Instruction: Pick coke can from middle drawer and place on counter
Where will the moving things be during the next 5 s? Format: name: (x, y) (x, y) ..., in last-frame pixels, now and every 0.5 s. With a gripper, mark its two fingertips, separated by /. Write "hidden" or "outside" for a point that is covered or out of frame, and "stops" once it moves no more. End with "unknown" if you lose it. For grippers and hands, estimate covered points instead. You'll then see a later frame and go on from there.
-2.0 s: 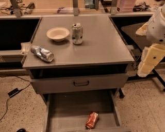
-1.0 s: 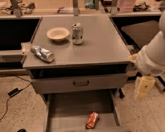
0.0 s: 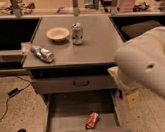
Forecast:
robot gripper with yellow fingers: (108, 70)/(131, 109) (106, 73)/(128, 110) (100, 77)/(123, 109) (92, 80)/(117, 108) (88, 86)/(114, 111) (87, 93)/(114, 116) (87, 96)/(115, 117) (86, 101)/(114, 118) (86, 107)/(114, 119) (84, 112)/(110, 121) (81, 115)/(107, 120)

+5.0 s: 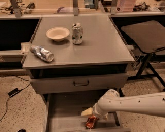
red coke can: (92, 120) (92, 120) (92, 120) (89, 121) (84, 116) (90, 107) (96, 105) (99, 95) (104, 87) (108, 79) (115, 63)
robot gripper with yellow fingers: (81, 115)/(107, 120) (82, 115)/(105, 120) (83, 116)/(102, 121) (84, 117)/(96, 122) (80, 111)/(89, 118) (86, 101)/(96, 109) (92, 98)/(101, 107) (95, 87)/(106, 97) (101, 78)/(111, 89) (104, 70)/(114, 83) (113, 54)/(119, 69)

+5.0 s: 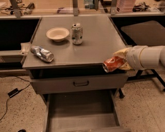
red coke can: (115, 63) (115, 57) (114, 54) (111, 50) (107, 45) (102, 47) (100, 48) (100, 47) (100, 46) (101, 46) (102, 46)
robot gripper with yellow fingers: (113, 54)/(119, 69) (113, 49)/(119, 63) (112, 45)/(117, 60) (110, 42)/(115, 57) (107, 37)/(110, 52) (102, 39)/(104, 53) (101, 40)/(102, 54) (100, 39)/(102, 53) (101, 35)/(103, 54) (104, 30)/(105, 57) (106, 25)/(107, 60)

